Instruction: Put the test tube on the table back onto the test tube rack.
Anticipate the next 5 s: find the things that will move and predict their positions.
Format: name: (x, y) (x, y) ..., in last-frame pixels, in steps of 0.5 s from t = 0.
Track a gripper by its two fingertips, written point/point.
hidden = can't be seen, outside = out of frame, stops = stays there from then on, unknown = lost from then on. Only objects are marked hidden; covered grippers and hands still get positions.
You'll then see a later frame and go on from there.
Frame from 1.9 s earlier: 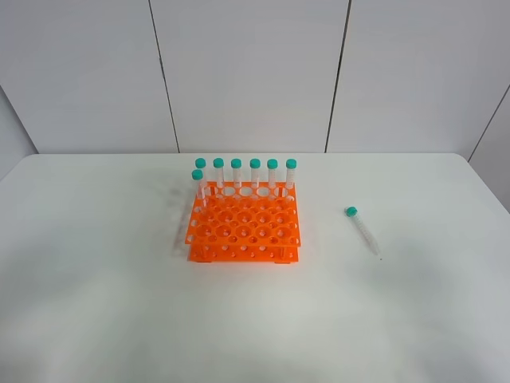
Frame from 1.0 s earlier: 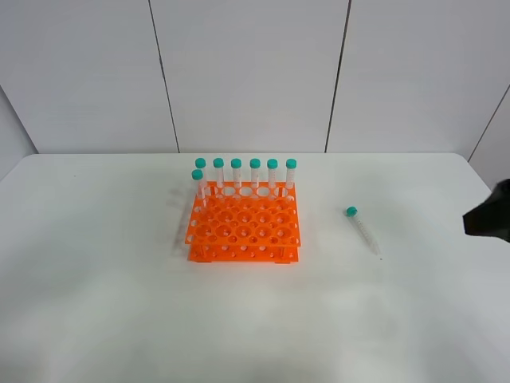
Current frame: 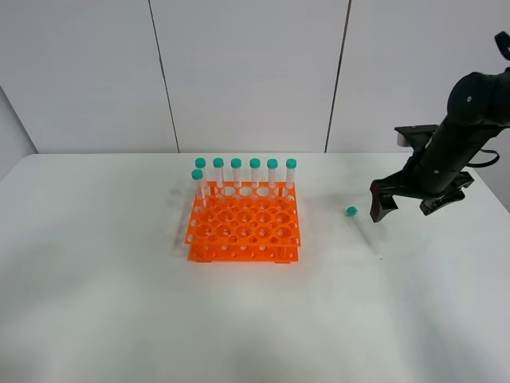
clear test tube with teal cap: (363, 230) (363, 230) (363, 230) (363, 230) (363, 230) (365, 220) (343, 184) (314, 162) (286, 204) (283, 199) (278, 199)
right gripper: (375, 222)/(426, 215) (353, 238)/(400, 230) (348, 243)/(394, 236) (352, 245)/(388, 239) (359, 246)/(380, 243) (365, 235)/(376, 233) (346, 204)/(359, 206) (321, 185)/(336, 191) (290, 220)/(300, 231) (287, 216)/(300, 229) (282, 215)/(298, 232)

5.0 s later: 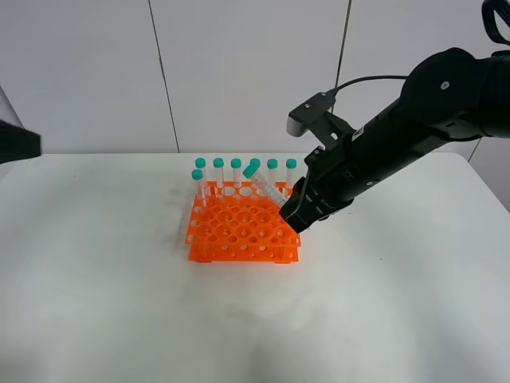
clear test tube with teal cap: (278, 199) (266, 199) stops
left gripper: (41, 145)/(0, 166) (160, 128)/(125, 151) (238, 150)/(205, 179) (254, 143)/(221, 172) (261, 147)/(229, 175) (259, 153)/(234, 175) (253, 159)/(239, 174) stops
right gripper: (282, 215)/(298, 232) (268, 215)/(283, 236) (268, 215)/(283, 236) (268, 215)/(283, 236) (268, 215)/(283, 236) (268, 214)/(284, 236) (268, 214)/(284, 236) (269, 214)/(284, 236) (266, 205)/(293, 217) (305, 185)/(352, 179) (380, 178)/(442, 171)

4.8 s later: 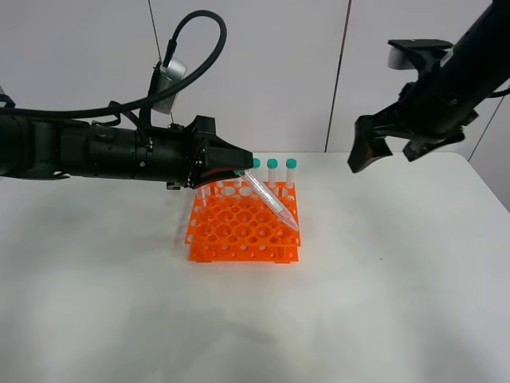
clear test tube with teal cap: (268, 199) (268, 199) (268, 199) (268, 199) (268, 199) (268, 199) (251, 190) (210, 167) (169, 144) (170, 164) (209, 181)
left gripper: (253, 161)/(241, 173) (253, 161)/(241, 173) (253, 161)/(241, 173) (253, 161)/(241, 173) (253, 161)/(241, 173) (253, 161)/(241, 173) (239, 153)/(227, 166) (204, 134)/(191, 147) (170, 114)/(155, 128) (177, 149)/(161, 145) (227, 157)/(203, 158)
right gripper: (353, 172)/(410, 160) (409, 185)/(478, 183) (450, 236)/(508, 239) (470, 298)/(508, 303) outside outside outside outside outside outside outside

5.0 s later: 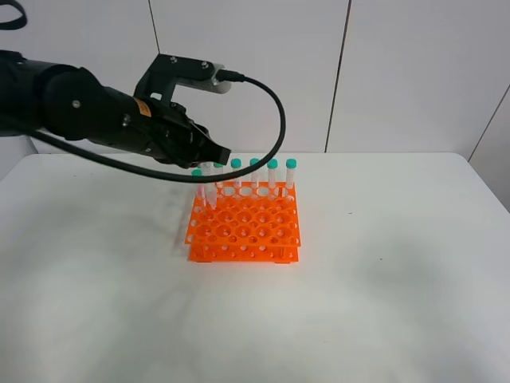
clear test tube with teal cap: (209, 181) (224, 167) (217, 164) (218, 170) (218, 177) (218, 185) (218, 188) (220, 194) (220, 194) (220, 198) (220, 199)
left gripper: (227, 157)/(203, 158) (247, 139)/(220, 144) (238, 138)/(213, 142) (238, 145)/(214, 147) (238, 155)/(214, 158) (238, 165)/(214, 169) (238, 168)/(214, 172) (239, 176)/(215, 180) (240, 177)/(215, 181) (241, 181)/(218, 186) (243, 183)/(220, 188)

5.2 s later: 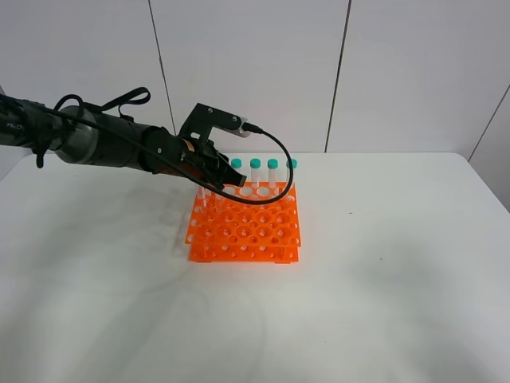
left gripper: (243, 182)/(220, 188) (242, 178)/(219, 184) (239, 189)/(217, 196) (238, 190)/(217, 198) (237, 182)/(214, 192) (222, 165)/(197, 173) (188, 162)/(161, 163) (152, 187)/(103, 187) (83, 216)/(31, 219) (32, 262)/(0, 263) outside

